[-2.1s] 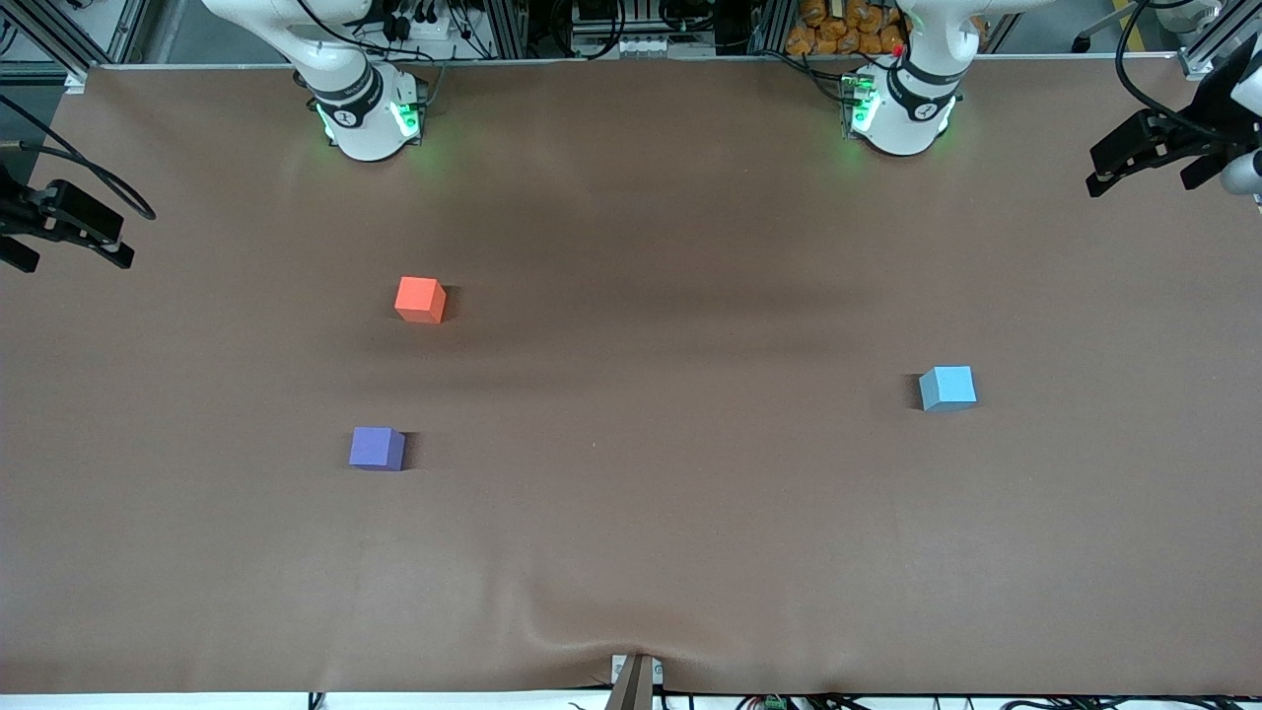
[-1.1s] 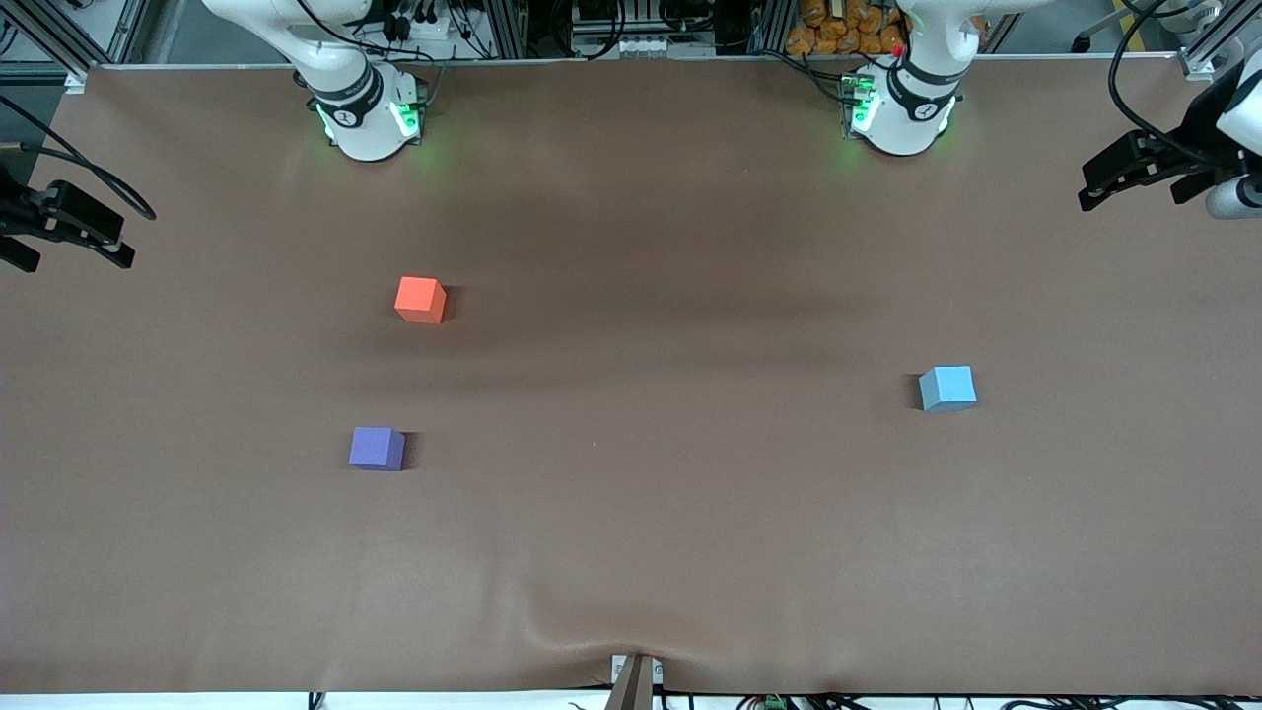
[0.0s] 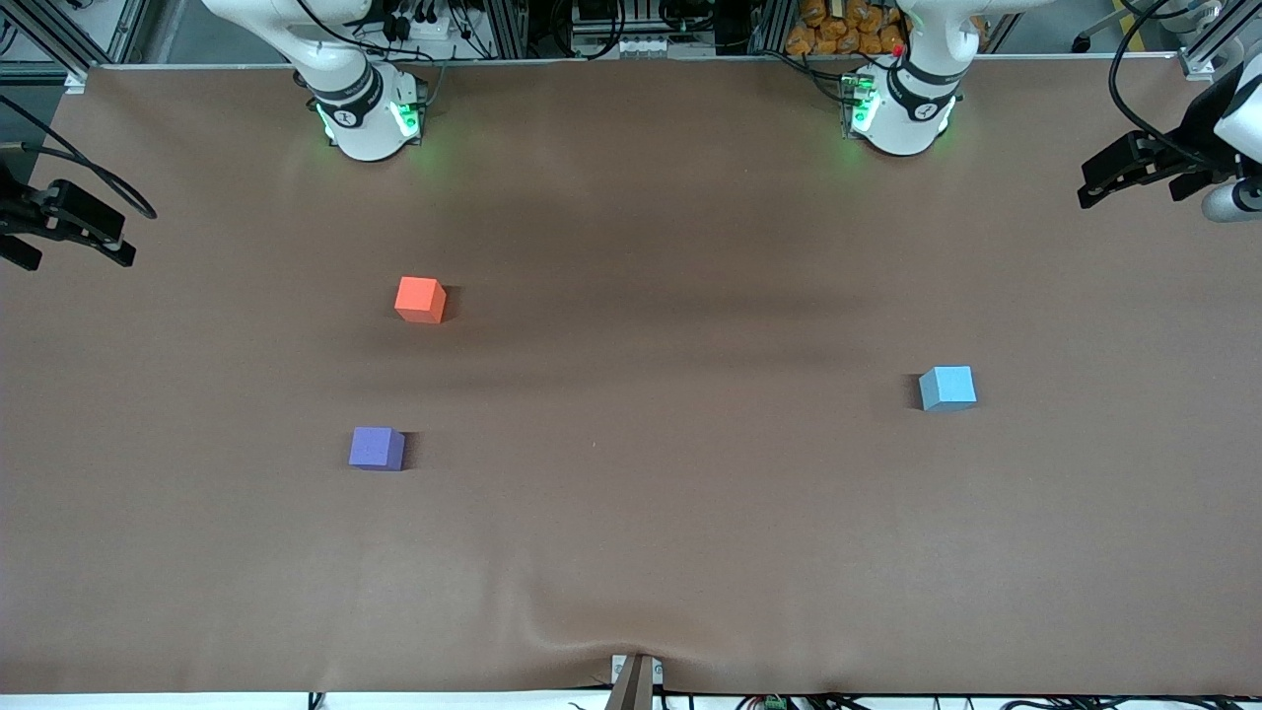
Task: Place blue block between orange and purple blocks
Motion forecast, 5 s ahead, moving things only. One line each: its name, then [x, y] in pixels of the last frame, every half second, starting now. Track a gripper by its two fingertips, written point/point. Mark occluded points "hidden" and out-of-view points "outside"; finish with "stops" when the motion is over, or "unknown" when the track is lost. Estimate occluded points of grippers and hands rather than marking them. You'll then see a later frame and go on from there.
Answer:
robot's left gripper: [1084, 201]/[1169, 193] [1046, 259]/[1121, 251] [987, 333]/[1047, 325] [951, 374]/[1005, 367] [936, 385]/[988, 379] [929, 388]/[979, 382] [937, 390]/[967, 388] [795, 356]/[828, 358] [615, 314]/[646, 311] [576, 331]/[603, 321] [565, 347]/[609, 330]
robot's right gripper: [42, 262]/[129, 259] [42, 262]/[129, 258] [42, 262]/[129, 259] [42, 262]/[129, 259] [39, 262]/[126, 259] [40, 260]/[127, 257] [40, 259]/[127, 256] [41, 259]/[128, 256] [50, 266]/[135, 263] [98, 282]/[178, 276] [177, 296]/[251, 281]

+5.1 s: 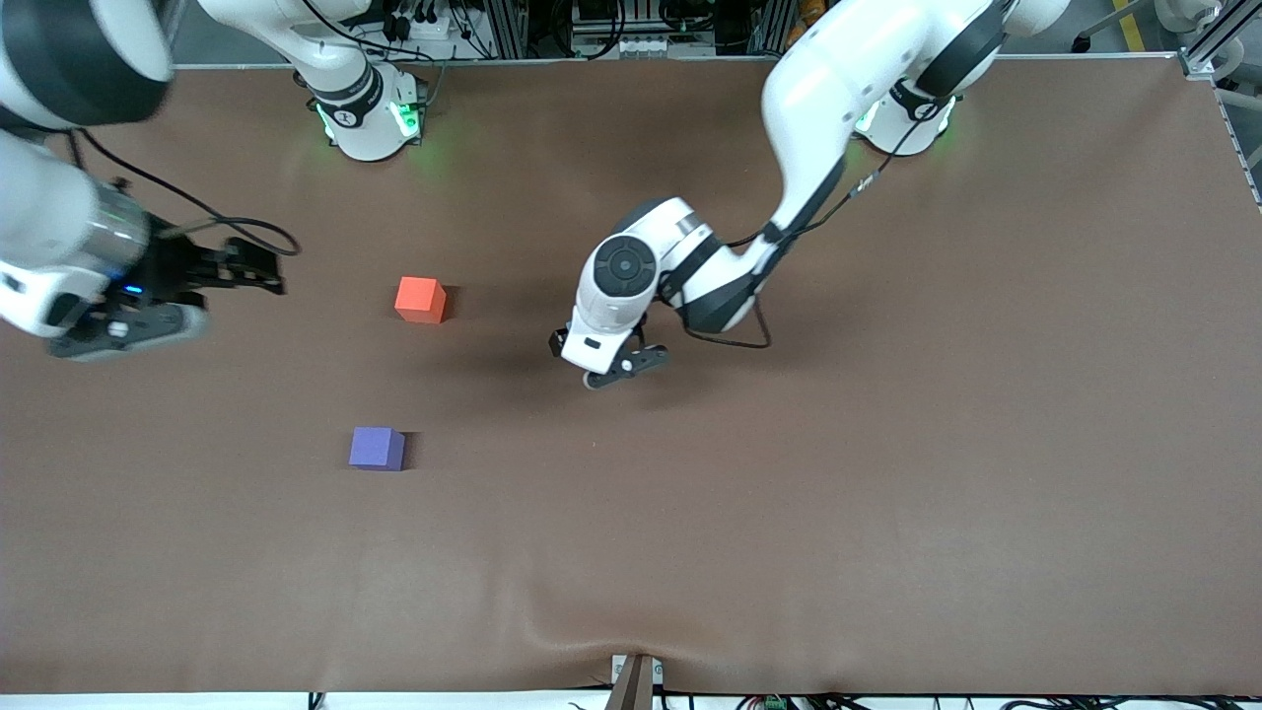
light blue block: hidden [590, 337] [590, 337] [590, 337] hidden hidden hidden hidden hidden hidden [353, 356]
robot's left gripper: [567, 348]/[615, 329] [717, 338]/[778, 307] [899, 297]/[973, 275] [1026, 246]/[1106, 238] [1038, 237]/[1118, 237] [1074, 205]/[1161, 201] [1105, 226]/[1194, 222] [1105, 232]/[1193, 228] [1098, 241]/[1184, 237] stops
robot's right gripper: [202, 302]/[275, 286] [401, 320]/[463, 288] [529, 348]/[579, 317] [553, 352]/[598, 323] [558, 344]/[601, 317] [566, 338]/[609, 312] [567, 348]/[609, 322] [572, 349]/[609, 326] [552, 334]/[582, 322] [367, 315]/[406, 314] [311, 362]/[344, 365]

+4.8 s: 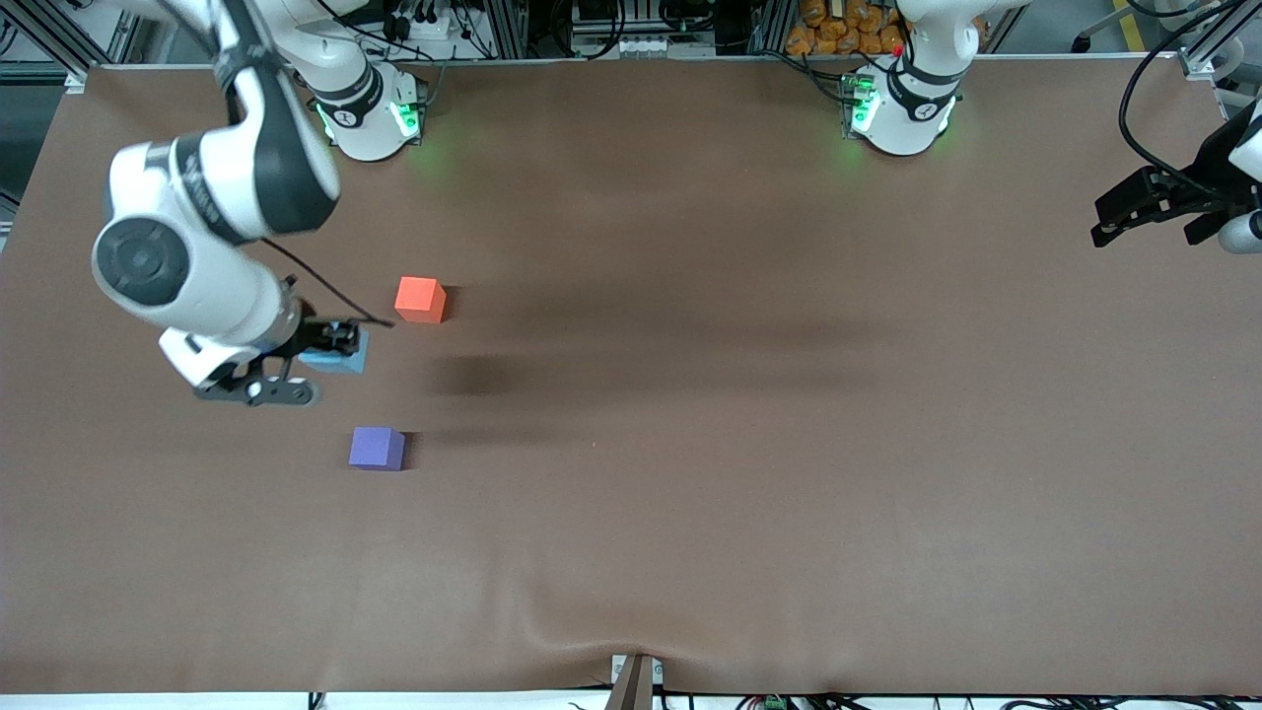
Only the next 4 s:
light blue block: [339, 349] [374, 366] [396, 371] stops
robot's right gripper: [310, 347]/[346, 349] [345, 365]/[375, 366] [374, 372]/[402, 372] [377, 373]/[405, 374] [366, 372]/[410, 374] [322, 370]/[380, 373] [145, 334]/[220, 335] [76, 241]/[163, 246] [50, 232]/[135, 233]

